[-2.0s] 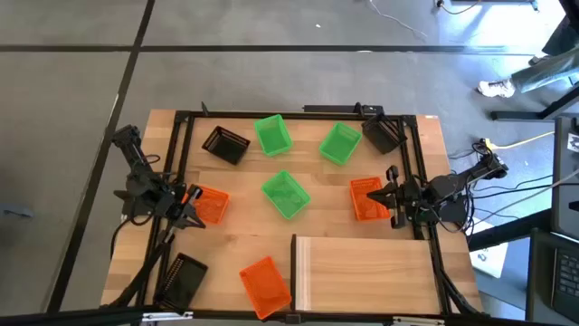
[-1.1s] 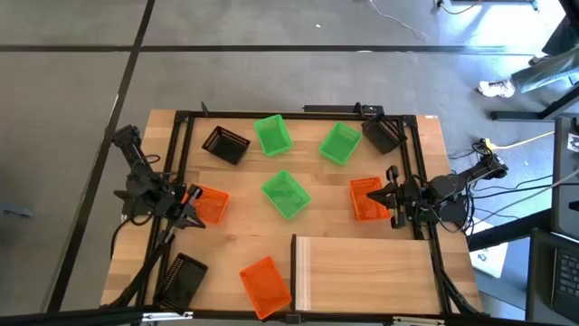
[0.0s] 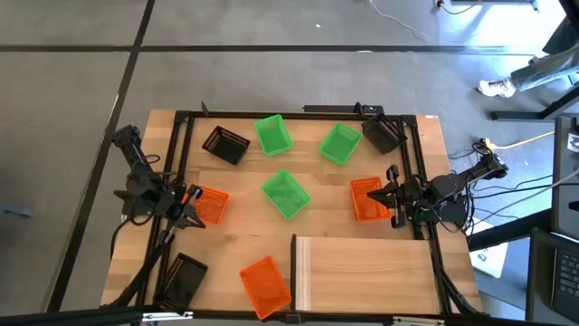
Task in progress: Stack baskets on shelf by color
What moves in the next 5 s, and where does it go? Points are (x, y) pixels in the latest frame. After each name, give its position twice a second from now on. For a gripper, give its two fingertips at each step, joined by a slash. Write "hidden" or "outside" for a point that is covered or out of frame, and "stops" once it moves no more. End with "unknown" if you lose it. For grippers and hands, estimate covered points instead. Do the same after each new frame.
robot's left gripper: (204, 228)/(204, 228) (204, 228)/(204, 228) (204, 227)/(204, 227) (197, 179)/(197, 179) (192, 160)/(192, 160) (199, 162)/(199, 162) (213, 182)/(213, 182) (237, 171)/(237, 171) (243, 150)/(243, 150) stops
robot's right gripper: (367, 195)/(367, 193) (368, 191)/(368, 191) (374, 172)/(374, 172) (384, 145)/(384, 145) (379, 141)/(379, 141) (384, 152)/(384, 152) (378, 156)/(378, 156) (376, 161)/(376, 161) (373, 164)/(374, 163) (367, 174)/(370, 169) (365, 181)/(365, 175)

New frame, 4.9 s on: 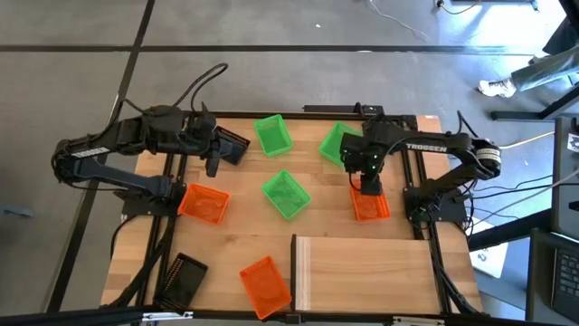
orange plastic basket: (370, 199) (370, 199) (367, 200) (363, 193) (372, 204) (388, 232) (405, 257) (413, 271) (414, 273) stops
robot's left gripper: (243, 148)/(243, 148) (243, 148)/(243, 148) (243, 148)/(243, 148) (243, 148)/(243, 148) (243, 154)/(243, 154) (243, 154)/(243, 154) (244, 163)/(244, 163) stops
robot's right gripper: (366, 183)/(366, 177) (364, 183)/(364, 178) (362, 184)/(362, 182) (358, 175)/(358, 175) (360, 171)/(360, 171) (379, 209)/(379, 209) (406, 236)/(406, 236) (407, 248)/(407, 248) (412, 251)/(412, 249) stops

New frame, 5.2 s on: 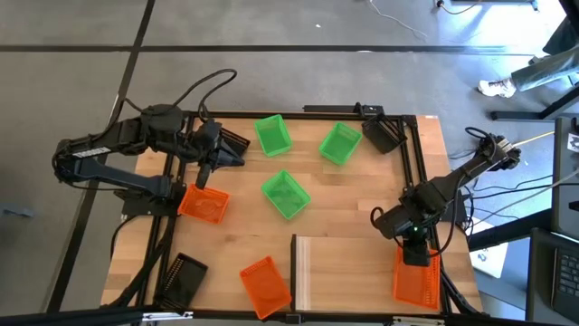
robot's left gripper: (244, 163)/(244, 163) (244, 163)/(244, 163) (244, 163)/(244, 163) (244, 163)/(244, 163) (244, 163)/(244, 163) (240, 174)/(240, 174) (240, 175)/(240, 175) (240, 175)/(240, 175) (240, 175)/(240, 175) (241, 174)/(241, 174) (242, 164)/(242, 164)
robot's right gripper: (414, 254)/(413, 252) (411, 252)/(411, 252) (415, 257)/(415, 253) (396, 250)/(397, 246) (413, 265)/(413, 265) (414, 262)/(414, 262) (410, 254)/(410, 254) (408, 249)/(408, 249) (372, 257)/(372, 257) (389, 280)/(389, 280) (391, 281)/(391, 281)

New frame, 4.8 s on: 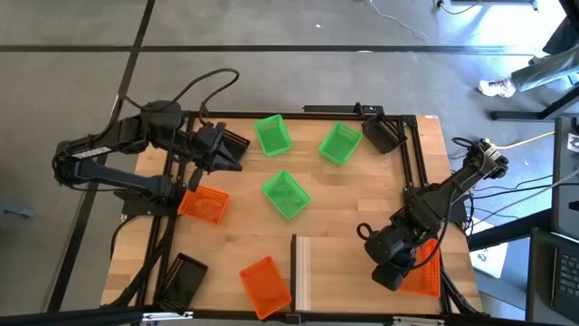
green plastic basket: (340, 143) (340, 143) (340, 143) (340, 143) (340, 143) (340, 143) (340, 143) (340, 143) (338, 143) (339, 139) (348, 157)
robot's left gripper: (242, 168)/(242, 168) (245, 153)/(245, 153) (248, 142)/(248, 142) (249, 129)/(249, 129) (250, 130)/(250, 130) (247, 124)/(247, 124) stops
robot's right gripper: (398, 281)/(398, 281) (380, 255)/(380, 255) (367, 197)/(367, 197) (361, 165)/(361, 164) (340, 151)/(344, 148) (332, 151)/(335, 148) (327, 158)/(330, 154) (328, 158)/(331, 154) (329, 158)/(330, 157) (335, 152)/(335, 152) (348, 173)/(348, 173)

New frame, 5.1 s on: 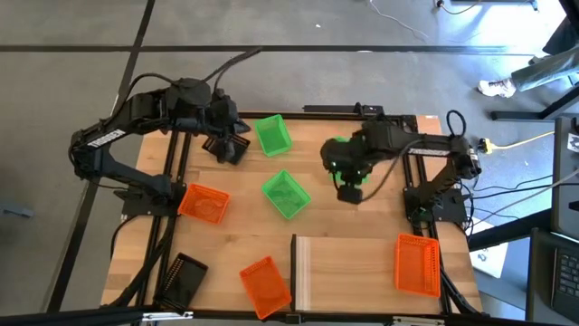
green plastic basket: (350, 161) (361, 215) (371, 249) (371, 259) (369, 261) stops
robot's left gripper: (251, 130)/(251, 130) (251, 144)/(251, 144) (252, 150)/(252, 150) (252, 151)/(252, 151) (252, 151)/(252, 151) (239, 152)/(239, 152) (238, 151)/(241, 155) (233, 149)/(238, 152) (241, 151)/(245, 153) stops
robot's right gripper: (345, 180)/(345, 180) (358, 233)/(358, 233) (373, 271)/(373, 271) (373, 279)/(373, 277) (375, 286)/(375, 282) (363, 258)/(363, 258) (349, 223)/(349, 223) (353, 172)/(353, 172) (353, 164)/(353, 164) stops

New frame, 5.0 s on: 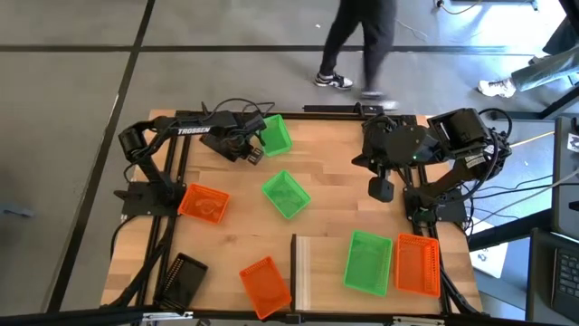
black plastic basket: (223, 142) (220, 140) (218, 139) (217, 137) (218, 136) (219, 135) (220, 134) (226, 133) (232, 130) (245, 129) (288, 180)
robot's left gripper: (241, 152)/(245, 154) (239, 149)/(243, 152) (235, 148)/(239, 150) (232, 146)/(236, 149) (229, 148)/(233, 151) (227, 142)/(231, 145) (223, 146)/(227, 148) (222, 149)/(225, 152) (225, 149)/(225, 149) (248, 153)/(248, 153) (276, 215)/(276, 215)
robot's right gripper: (353, 163)/(353, 163) (353, 163)/(353, 163) (353, 163)/(353, 163) (353, 163)/(353, 163) (353, 163)/(353, 163) (353, 163)/(353, 163) (353, 163)/(353, 163) (353, 163)/(353, 163) (353, 162)/(353, 162) (360, 157)/(360, 157) (368, 159)/(368, 159)

